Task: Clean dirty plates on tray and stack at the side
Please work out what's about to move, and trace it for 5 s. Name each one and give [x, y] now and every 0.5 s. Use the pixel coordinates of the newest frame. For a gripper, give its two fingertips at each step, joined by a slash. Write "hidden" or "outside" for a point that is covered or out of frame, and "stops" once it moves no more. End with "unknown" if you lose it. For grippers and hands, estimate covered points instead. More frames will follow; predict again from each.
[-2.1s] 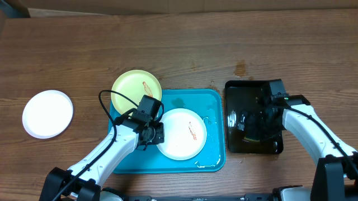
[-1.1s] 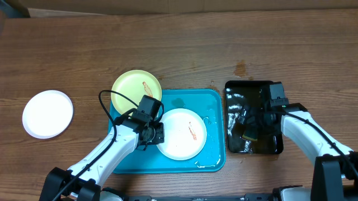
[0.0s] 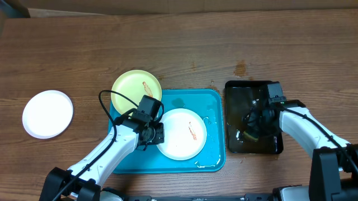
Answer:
green and yellow sponge: [252, 133] [254, 129] [253, 128] [230, 119] [207, 123] [196, 129] [196, 131] [195, 133] [184, 130] [189, 130] [192, 134]
robot's right gripper: [254, 127]/[257, 128] [256, 123]/[257, 123] [255, 124]/[256, 124] [232, 115]/[233, 115] [198, 122]/[199, 122] [196, 126]/[199, 125] [199, 127]/[199, 127] [195, 133]/[195, 133] [182, 130]/[182, 130] [192, 124]/[192, 124] [194, 135]/[194, 135]

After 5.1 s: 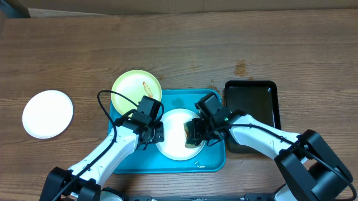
white plate: [181, 135] [181, 135] [181, 135] [181, 135] [181, 135] [181, 135] [181, 135] [180, 127] [179, 107] [178, 88] [174, 82]
green and yellow sponge: [192, 135] [177, 132] [187, 130] [218, 122] [247, 113] [248, 111] [249, 109] [250, 107] stops
robot's left gripper: [155, 134]/[155, 134] [155, 134]/[155, 134] [155, 134]/[155, 134] [155, 134]/[155, 134] [155, 134]/[155, 134] [154, 134]/[155, 134] [154, 134]/[155, 134] [152, 136]/[153, 136] [148, 111]/[148, 111] [158, 93]/[158, 93] [157, 87]/[157, 87]
robot's right gripper: [193, 134]/[193, 134] [175, 129]/[175, 129] [183, 133]/[183, 133] [242, 112]/[242, 112] [241, 110]/[263, 111] [239, 119]/[258, 119] [244, 116]/[255, 117] [237, 116]/[263, 117] stops

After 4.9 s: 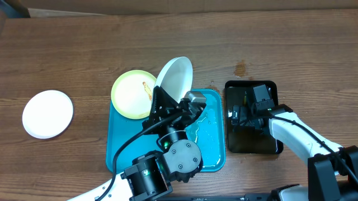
white plate: [173, 82] [176, 83] [184, 79] [165, 97] [160, 114] [166, 131] [169, 138] [174, 133] [169, 111] [99, 109] [53, 109]
robot's left gripper: [157, 87]/[157, 87] [161, 86]/[161, 86] [165, 82]/[165, 83] [151, 77]/[152, 77] [100, 74]/[102, 73] [115, 123]/[129, 117] [139, 141]/[152, 138] [153, 145]/[153, 145] [151, 107]/[151, 107] [76, 120]/[76, 120] [44, 135]/[44, 135]

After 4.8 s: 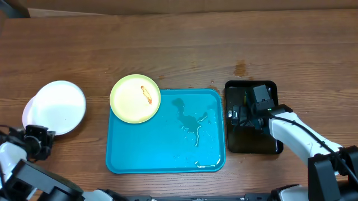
white plate: [57, 108] [48, 112] stops
yellow-green plate: [135, 99] [135, 99] [135, 99] [135, 99] [135, 100] [135, 107] [135, 107] [135, 107] [135, 107] [141, 111] [149, 117]
robot's left gripper: [54, 132]/[54, 132] [39, 141]/[38, 133] [72, 121]/[76, 104] [109, 116]/[126, 106] [119, 126]/[128, 121] [133, 139]/[142, 137] [128, 125]/[141, 122] [106, 108]/[122, 103] [109, 113]/[124, 108] [120, 120]/[122, 120] [128, 135]/[134, 133]

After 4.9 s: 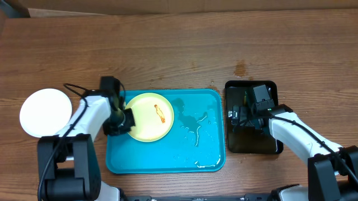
yellow-green plate: [149, 117] [150, 118] [150, 118] [153, 118] [153, 118] [153, 118] [153, 118] [153, 118] [154, 118] stops
green and yellow sponge: [250, 105] [250, 105] [250, 105] hidden hidden [248, 116] [251, 120] [254, 125] stops
robot's left gripper: [127, 132]/[129, 131] [128, 134]/[136, 133] [128, 132]/[137, 130] [130, 131]/[134, 131] [130, 130]/[136, 129] [130, 130]/[136, 128] [130, 130]/[137, 128] [130, 130]/[137, 128] [129, 130]/[138, 128] [133, 128]/[135, 128] [135, 127]/[135, 127]
robot's right gripper: [237, 117]/[263, 118] [235, 116]/[261, 118] [231, 117]/[254, 118] [250, 122]/[251, 123] [239, 113]/[265, 117] [243, 103]/[259, 106] [251, 120]/[259, 121] [240, 110]/[264, 114] [243, 114]/[262, 117] [257, 128]/[257, 128] [256, 125]/[257, 125]

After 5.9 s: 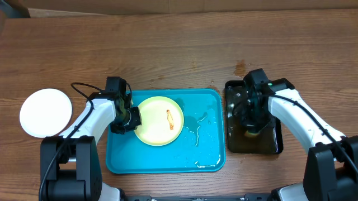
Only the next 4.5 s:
green and yellow sponge: [253, 128] [201, 100] hidden hidden hidden hidden [170, 117] [172, 120] [174, 123] [175, 125]
robot's right gripper: [252, 127]/[252, 127] [202, 102]/[202, 102] [182, 112]/[182, 112] [175, 116]/[187, 110] [177, 116]/[184, 113] [177, 116]/[177, 116] [173, 116]/[173, 116] [174, 110]/[174, 110] [179, 124]/[179, 124] [173, 127]/[173, 127]

